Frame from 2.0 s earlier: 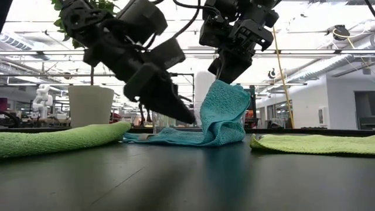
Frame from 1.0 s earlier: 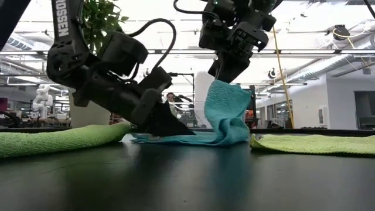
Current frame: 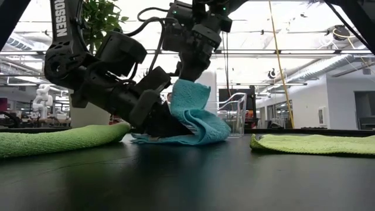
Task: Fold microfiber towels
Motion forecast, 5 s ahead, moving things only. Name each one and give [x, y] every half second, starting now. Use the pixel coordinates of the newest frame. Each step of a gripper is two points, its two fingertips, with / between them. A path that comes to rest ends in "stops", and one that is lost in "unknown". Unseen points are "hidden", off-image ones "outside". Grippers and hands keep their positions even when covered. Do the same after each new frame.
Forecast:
blue microfiber towel: [192, 120] [192, 121] [187, 123] [187, 125] [189, 127] [195, 128] [200, 129] [204, 130] [204, 130] [203, 130] [199, 130]
left gripper: [192, 136]/[195, 134] [189, 136]/[191, 134] [172, 120]/[175, 118] [164, 131]/[167, 129] [162, 138]/[165, 136] [171, 138]/[174, 136] [179, 138]/[182, 136] [185, 138]/[187, 137] [185, 138]/[188, 137] [181, 137]/[184, 134] [170, 132]/[173, 129]
right gripper: [182, 86]/[186, 87] [184, 88]/[189, 90] [183, 94]/[188, 95] [183, 97]/[187, 98] [182, 96]/[187, 97] [182, 89]/[187, 91] [183, 82]/[186, 84] [191, 90]/[196, 91] [210, 108]/[217, 108] [223, 111]/[227, 113] [229, 124]/[234, 126]

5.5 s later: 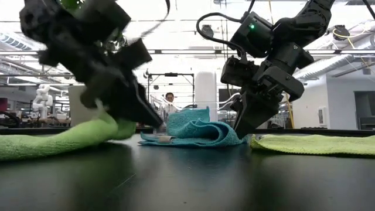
blue microfiber towel: [196, 131] [196, 131] [196, 131] [196, 131] [196, 131] [195, 131] [191, 130] [187, 130] stops
left gripper: [159, 128]/[163, 123] [165, 107]/[168, 103] [171, 86]/[173, 83] [177, 81]/[181, 79] [182, 105]/[195, 105] [170, 118]/[185, 116] [144, 111]/[166, 113] [119, 104]/[146, 110] [126, 103]/[154, 107] [144, 77]/[167, 83] [161, 98]/[178, 101]

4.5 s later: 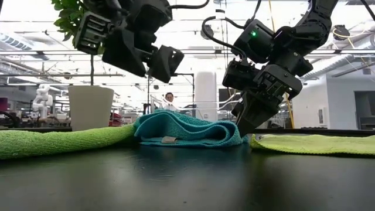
blue microfiber towel: [187, 130] [187, 130] [187, 130] [187, 130] [187, 130] [189, 131] [192, 132] [195, 132] [200, 132] [206, 132] [208, 133]
left gripper: [144, 77]/[167, 83] [161, 98]/[178, 101] [178, 119]/[189, 120] [189, 118]/[194, 116] [190, 89]/[193, 86] [179, 104]/[184, 101] [169, 123]/[175, 121] [175, 122]/[178, 120] [182, 125]/[184, 123] [186, 131]/[188, 128] [187, 131]/[189, 128]
right gripper: [237, 135]/[241, 138] [237, 135]/[241, 138] [237, 135]/[241, 138] [237, 135]/[242, 138] [237, 135]/[242, 138] [238, 135]/[243, 138] [241, 134]/[246, 137] [244, 132]/[249, 135] [247, 131]/[253, 133] [250, 129]/[256, 131] [248, 123]/[253, 124]

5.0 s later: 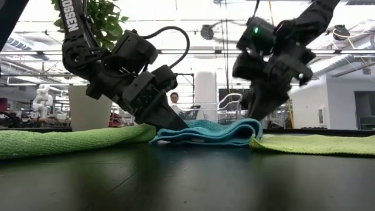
blue microfiber towel: [208, 133] [211, 134] [211, 134] [211, 133] [210, 133] [215, 130] [221, 124] [223, 121] [223, 125] [225, 129] [227, 129]
left gripper: [187, 131]/[189, 128] [188, 132]/[190, 129] [188, 132]/[190, 129] [188, 132]/[191, 129] [189, 132]/[191, 129] [189, 132]/[191, 130] [188, 132]/[190, 130] [183, 133]/[186, 131] [183, 124]/[186, 121] [198, 113]/[200, 110] [210, 122]/[213, 118]
right gripper: [248, 123]/[253, 124] [241, 98]/[254, 92] [243, 108]/[265, 114] [242, 118]/[269, 131] [237, 127]/[262, 140] [246, 121]/[259, 129] [248, 106]/[253, 114] [246, 98]/[249, 112] [255, 110]/[258, 126] [260, 116]/[262, 133] [261, 116]/[264, 132]

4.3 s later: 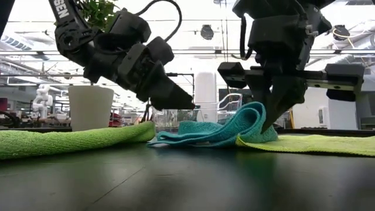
blue microfiber towel: [224, 129] [226, 129] [228, 129] [229, 129] [228, 127] [227, 124] [228, 123] [231, 126] [233, 131] stops
left gripper: [193, 109]/[195, 106] [205, 118]/[208, 115] [217, 127]/[220, 124] [227, 134]/[230, 131] [224, 135]/[227, 131] [221, 135]/[223, 132] [219, 135]/[221, 132] [220, 136]/[223, 133] stops
right gripper: [260, 116]/[261, 134] [261, 116]/[263, 133] [261, 116]/[265, 132] [258, 115]/[264, 129] [243, 112]/[252, 122] [228, 108]/[239, 114] [217, 101]/[235, 104] [226, 91]/[245, 92] [255, 101]/[273, 103] [271, 122]/[293, 132] [269, 127]/[282, 142]

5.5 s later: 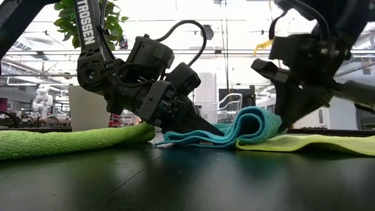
blue microfiber towel: [232, 130] [228, 126] [225, 124] [223, 125] [213, 124] [208, 124] [208, 124] [198, 125] [190, 125] [182, 125] [193, 125]
left gripper: [222, 137]/[225, 134] [221, 136]/[224, 133] [221, 136]/[223, 134] [221, 137]/[224, 134] [220, 136]/[222, 133] [218, 136]/[221, 134] [217, 136]/[220, 134] [205, 136]/[209, 134] [193, 136]/[197, 133] [183, 136]/[187, 132] [187, 130]/[194, 125]
right gripper: [275, 125]/[279, 132] [261, 113]/[264, 119] [251, 99]/[255, 104] [240, 105]/[244, 108] [218, 101]/[223, 104] [209, 106]/[214, 108] [209, 107]/[214, 109] [208, 106]/[212, 108] [208, 105]/[213, 108] [209, 106]/[215, 108] [226, 118]/[232, 120]

